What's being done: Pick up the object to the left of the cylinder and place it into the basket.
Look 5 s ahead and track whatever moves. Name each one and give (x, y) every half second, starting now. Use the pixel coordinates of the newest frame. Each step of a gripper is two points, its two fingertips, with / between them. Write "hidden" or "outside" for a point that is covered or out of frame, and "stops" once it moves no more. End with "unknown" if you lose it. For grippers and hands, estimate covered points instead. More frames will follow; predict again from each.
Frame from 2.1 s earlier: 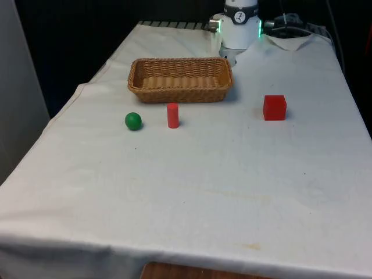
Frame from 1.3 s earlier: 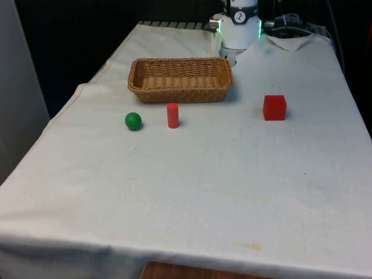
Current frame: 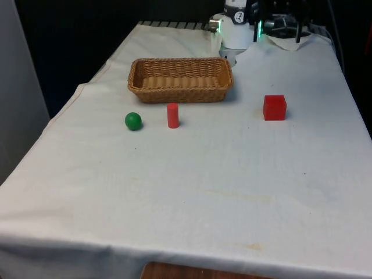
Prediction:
red cube: (274, 108) (274, 108) (274, 108) (274, 108) (274, 108) (274, 108) (272, 108) (268, 103) (265, 94) (262, 83) (256, 74)
black two-finger gripper: (255, 41)/(298, 42) (259, 55)/(301, 56) (257, 68)/(296, 69) (255, 82)/(293, 83) (254, 92)/(291, 93) (253, 102)/(289, 104) (256, 110)/(284, 111) (256, 107)/(279, 108) (253, 97)/(276, 98) (250, 87)/(274, 88) (245, 79)/(269, 78)

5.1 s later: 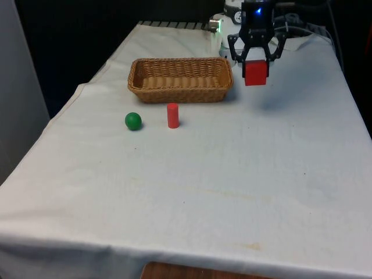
red cube: (255, 73) (250, 68) (245, 69) (235, 67) (219, 66) (206, 69) (194, 72) (183, 75) (178, 78) stops
black two-finger gripper: (244, 77)/(268, 76) (238, 73)/(262, 71) (234, 74)/(257, 72) (223, 72)/(246, 70) (208, 71)/(231, 69) (195, 73)/(217, 72) (183, 76)/(205, 76) (172, 79)/(193, 79) (165, 78)/(192, 78) (161, 75)/(194, 75) (160, 72)/(194, 72)

